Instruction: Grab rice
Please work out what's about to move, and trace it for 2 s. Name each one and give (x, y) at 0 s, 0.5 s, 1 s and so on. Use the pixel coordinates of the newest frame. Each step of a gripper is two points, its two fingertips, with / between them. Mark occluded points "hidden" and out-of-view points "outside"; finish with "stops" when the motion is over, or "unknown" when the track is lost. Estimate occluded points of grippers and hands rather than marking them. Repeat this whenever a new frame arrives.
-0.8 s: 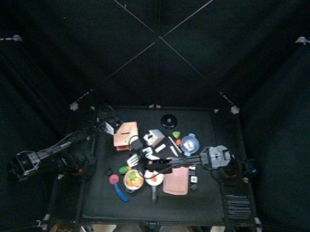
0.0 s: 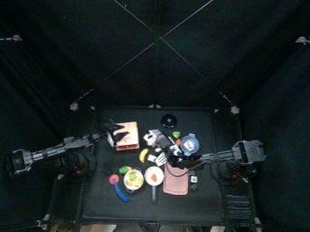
white slotted spatula: (167, 155) (176, 154) (170, 156) (167, 159) (165, 160)
left gripper: (130, 133)/(124, 127) (129, 138)/(124, 134) (128, 142)/(124, 140) (128, 144)/(124, 143) (128, 145)/(124, 143)
right gripper: (171, 155)/(168, 152) (180, 154)/(176, 151) (173, 155)/(170, 152) (171, 157)/(167, 155) (169, 158)/(166, 155)

